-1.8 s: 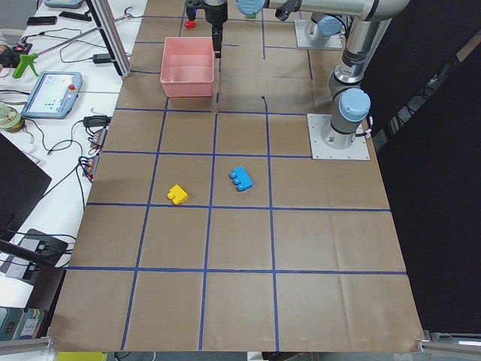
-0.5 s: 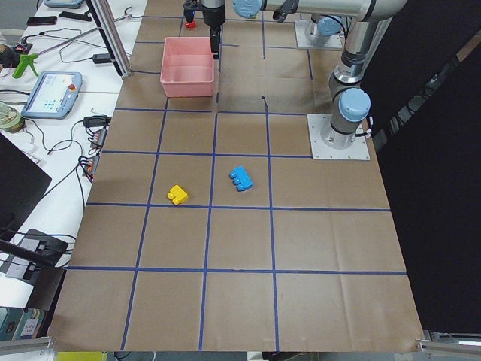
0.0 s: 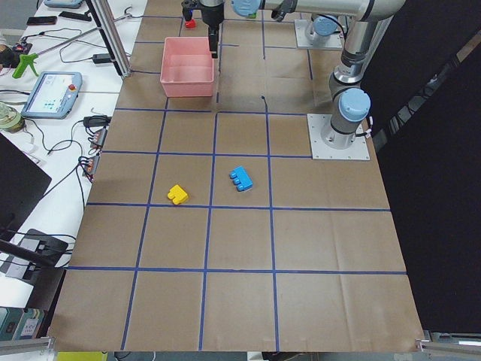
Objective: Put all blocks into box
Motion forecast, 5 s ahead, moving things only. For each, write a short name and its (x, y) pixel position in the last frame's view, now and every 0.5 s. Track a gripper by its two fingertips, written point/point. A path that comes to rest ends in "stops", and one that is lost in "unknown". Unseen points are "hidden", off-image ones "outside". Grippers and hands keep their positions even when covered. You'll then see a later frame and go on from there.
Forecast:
robot's left gripper: (215, 59)/(216, 44) (214, 59)/(216, 44) (211, 75)/(213, 59) (214, 110)/(214, 92) (203, 129)/(206, 111) (209, 147)/(212, 127) (222, 163)/(228, 144) (234, 173)/(248, 157) (236, 181)/(252, 169) (234, 183)/(252, 173) (236, 183)/(249, 176)
robot's right gripper: outside outside outside outside outside (247, 4)/outside (248, 13)/(247, 4) (251, 13)/(249, 5) (253, 15)/(252, 7) stops

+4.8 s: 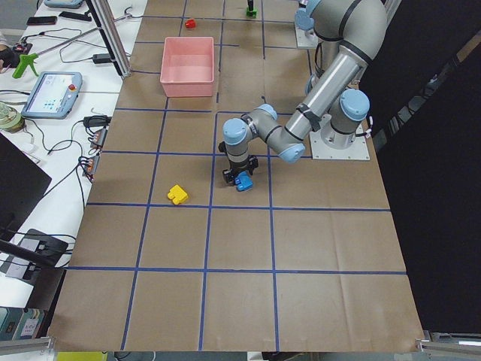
blue block: (241, 178) (231, 168) (221, 157) (202, 115) (183, 74) (184, 77) (184, 80) (184, 82) hidden hidden (184, 82)
green block: (251, 13) (251, 13) (251, 13) (249, 8) (247, 2) hidden hidden hidden hidden (194, 31) (193, 54)
robot's left gripper: (234, 183)/(251, 174) (235, 182)/(247, 176) (213, 161)/(226, 155) (187, 113)/(201, 108) (177, 80)/(189, 76) (177, 74)/(188, 69) (180, 75)/(191, 70) (176, 71)/(193, 65) (169, 94)/(186, 84) (169, 135)/(182, 118) (165, 171)/(177, 154)
robot's right gripper: (252, 17)/(251, 9) (253, 18)/(252, 10) (253, 18)/(253, 10) (253, 17)/(253, 11) (249, 9)/(249, 4) outside outside outside outside (196, 28)/(199, 21) (193, 56)/(196, 48)

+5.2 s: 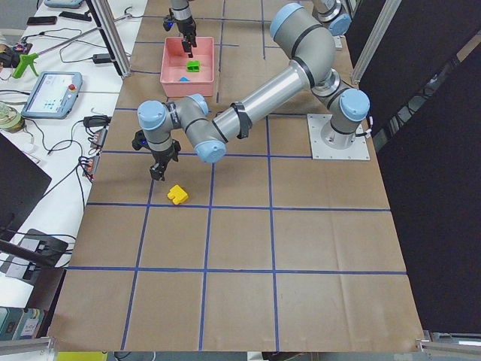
yellow block: (177, 195) (178, 195) (179, 194) (179, 190) (180, 179) (182, 158) (185, 117) (189, 75) (191, 64) (192, 69) (192, 73)
robot's left gripper: (164, 180)/(176, 162) (165, 199)/(179, 182) (170, 201)/(184, 186) (174, 199)/(183, 188) (174, 194)/(183, 184) (174, 158)/(183, 147) (177, 97)/(181, 87) (182, 68)/(186, 60) (185, 66)/(189, 59) (184, 59)/(190, 48) (197, 50)/(201, 37)
robot's right gripper: (193, 59)/(196, 50) (185, 49)/(189, 39) (179, 21)/(181, 12) (186, 9)/(182, 1) (190, 16)/(184, 9) (192, 26)/(188, 18) (193, 30)/(190, 22) (192, 28)/(191, 25) (190, 18)/(189, 14) (196, 1)/outside (197, 11)/(197, 7)

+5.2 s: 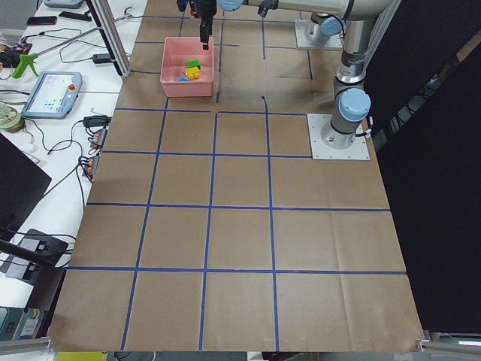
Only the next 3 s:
red block: (194, 8) (198, 38) (194, 55) (175, 70) stops
robot's left gripper: (205, 51)/(208, 38) (224, 56)/(225, 42) (225, 59)/(226, 45) stops
robot's right gripper: (197, 18)/(198, 14) (199, 52)/(201, 47) (194, 62)/(198, 53) (188, 45)/(192, 34) (193, 24)/(197, 13) (213, 6)/outside outside

